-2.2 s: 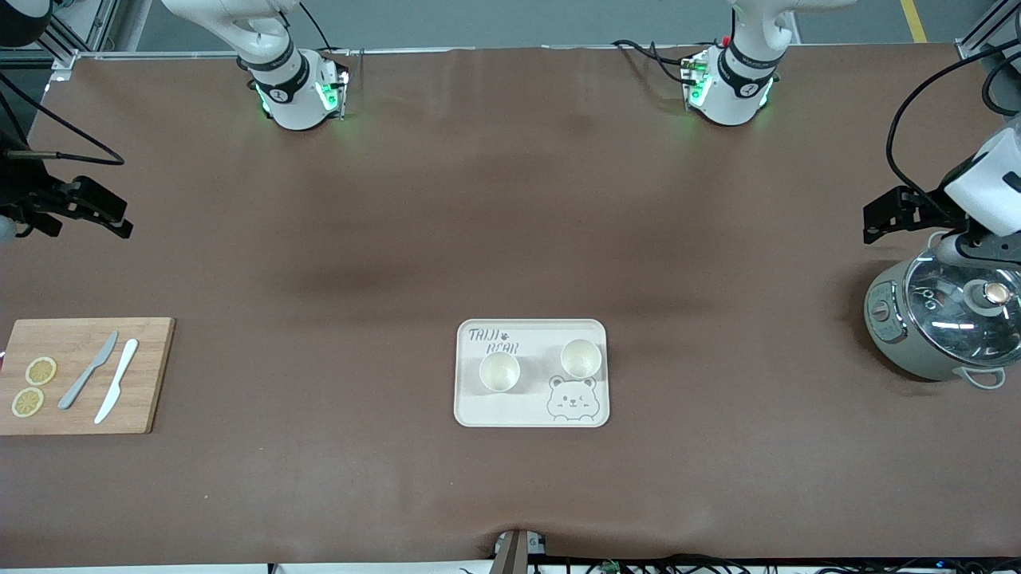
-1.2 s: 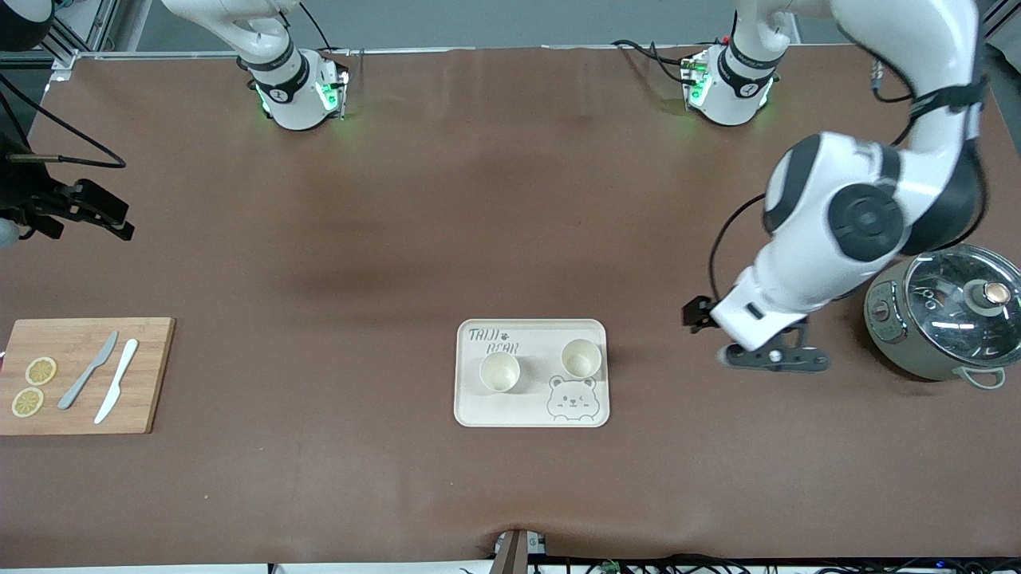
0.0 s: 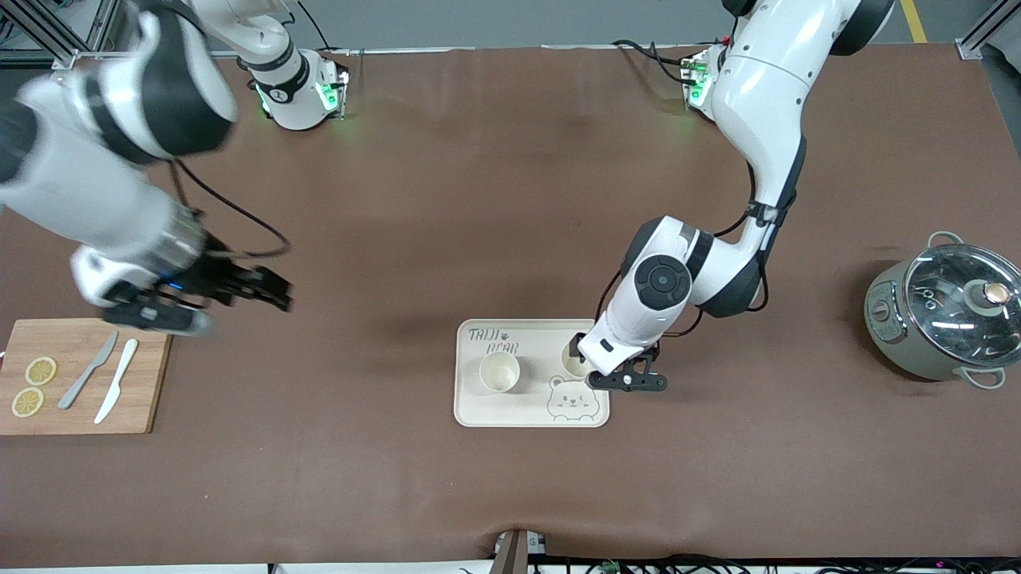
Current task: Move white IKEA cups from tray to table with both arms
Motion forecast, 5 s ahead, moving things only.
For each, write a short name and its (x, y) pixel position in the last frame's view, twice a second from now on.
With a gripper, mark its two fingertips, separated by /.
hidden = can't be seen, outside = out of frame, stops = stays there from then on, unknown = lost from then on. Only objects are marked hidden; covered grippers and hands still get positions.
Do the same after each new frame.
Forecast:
white cup: (499, 371) (499, 371) (499, 371) (499, 371) (499, 371) (499, 371) (499, 371) (499, 371) (498, 372) (493, 377) (440, 375)
white cup: (581, 357) (581, 357) (581, 357) (583, 359) (611, 355) (650, 334) (673, 310) (689, 290) (694, 282) stops
robot's left gripper: (583, 358)/(628, 361) (578, 363)/(622, 366) (582, 366)/(610, 366) (597, 369)/(599, 369) (622, 370)/(624, 370) (672, 335)/(674, 335) (703, 305)/(705, 305) (717, 282)/(719, 282) (705, 291)/(707, 291) (703, 291)/(705, 291) (711, 296)/(713, 296)
robot's right gripper: (231, 299)/(284, 304) (375, 340)/(421, 351) (409, 348)/(455, 359) (433, 358)/(477, 368) (446, 368)/(489, 377) (451, 370)/(493, 378) (456, 366)/(497, 375) (462, 367)/(496, 374) (477, 372)/(485, 374) (482, 377)/(484, 377) (425, 378)/(427, 378)

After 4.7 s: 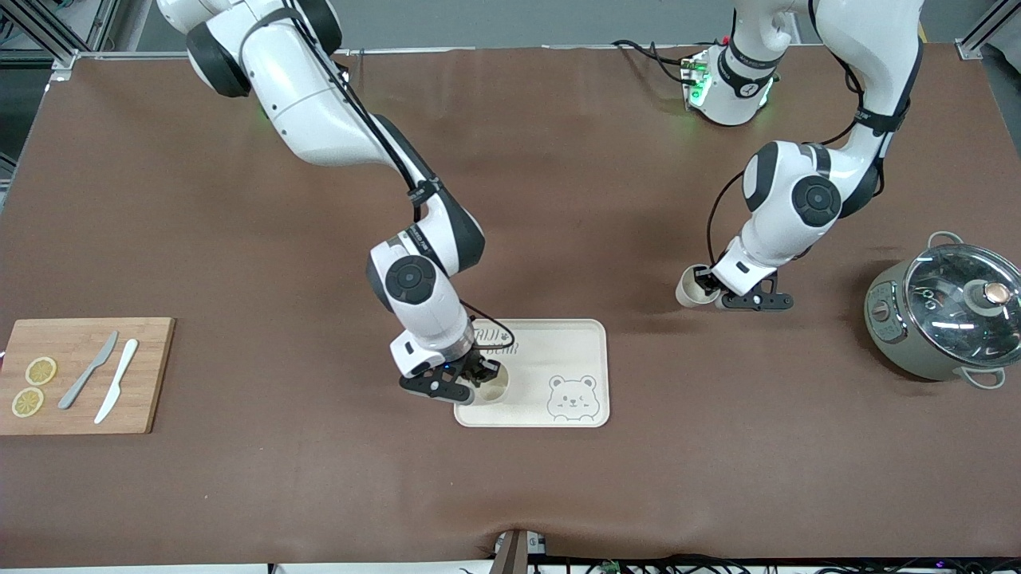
white cup: (490, 379) (401, 372) (311, 364) (233, 358) (250, 366) (260, 372) (267, 376) stops
robot's left gripper: (708, 292)/(709, 292) (711, 296)/(713, 296) (710, 296)/(717, 296) (697, 295)/(732, 297) (697, 292)/(739, 294) (719, 293)/(764, 295) (761, 304)/(812, 305) (774, 317)/(827, 318) (776, 336)/(831, 338) (780, 345)/(837, 348) (807, 338)/(868, 340)
robot's right gripper: (474, 382)/(476, 382) (348, 374)/(350, 374) (210, 350)/(212, 349) (215, 365)/(217, 364) (235, 371)/(237, 371) (247, 379)/(248, 378) (252, 381)/(253, 381) (249, 385)/(259, 383) (204, 384)/(246, 375) (100, 345)/(158, 337) (22, 307)/(90, 302)

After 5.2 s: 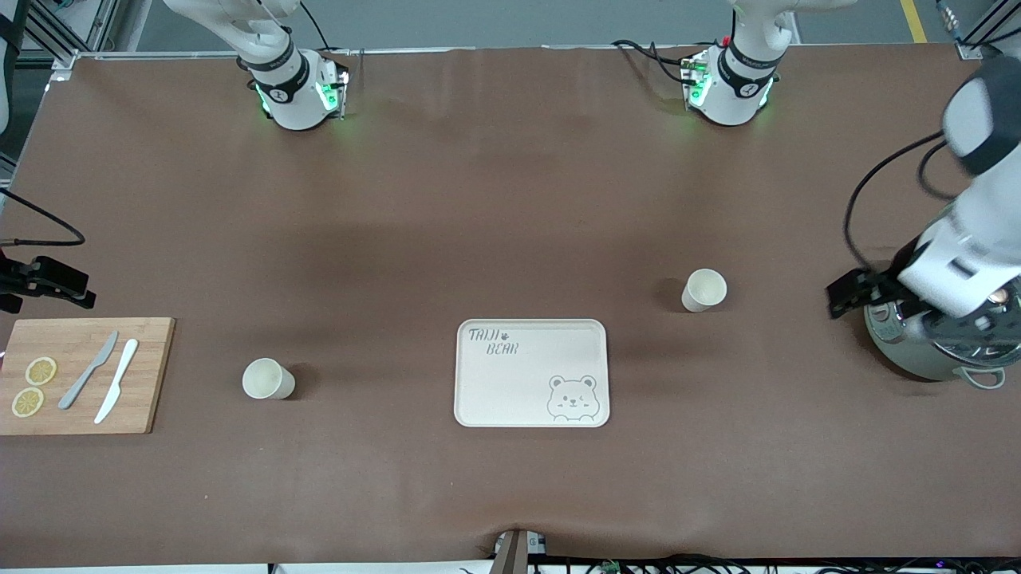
robot's left gripper: (834, 314)/(898, 314) (888, 256)/(959, 257) (873, 224)/(947, 231) (879, 220)/(953, 232) (874, 210)/(946, 222) (869, 209)/(939, 217) (871, 210)/(941, 216) (876, 209)/(946, 216) (876, 209)/(946, 217) (880, 212)/(950, 219) (886, 216)/(957, 222)
robot's right gripper: (22, 307)/(90, 302) (17, 306)/(87, 302) (19, 307)/(89, 302) (17, 307)/(87, 302) (17, 307)/(87, 302) (17, 307)/(87, 302) (18, 308)/(87, 303) (22, 308)/(92, 303) (30, 311)/(99, 305) (32, 311)/(100, 309) (45, 314)/(112, 315)

